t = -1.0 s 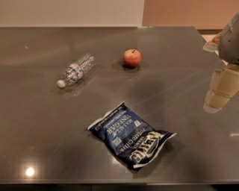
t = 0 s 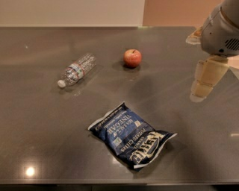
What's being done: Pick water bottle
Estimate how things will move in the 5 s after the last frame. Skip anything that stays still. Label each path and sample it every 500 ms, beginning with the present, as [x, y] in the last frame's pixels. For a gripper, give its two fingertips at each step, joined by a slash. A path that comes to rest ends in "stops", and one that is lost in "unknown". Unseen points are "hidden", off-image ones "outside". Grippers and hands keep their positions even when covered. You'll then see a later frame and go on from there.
robot gripper: [196, 100]/[188, 41] [177, 87]/[166, 33] [161, 79]/[146, 30] [146, 75]/[128, 31] [130, 74]/[111, 37] [118, 74]/[98, 41] [107, 73]/[86, 43] [100, 73]/[77, 45] [94, 74]/[68, 49] [87, 76]/[70, 61] [84, 74]/[74, 65]

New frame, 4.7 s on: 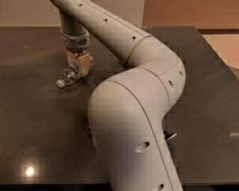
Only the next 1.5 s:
clear plastic water bottle: [77, 70] [78, 68] [78, 68] [88, 49]
robot gripper: [83, 76]/[72, 66] [84, 73]/[75, 64] [84, 72]/[75, 63] [97, 54]/[85, 42]

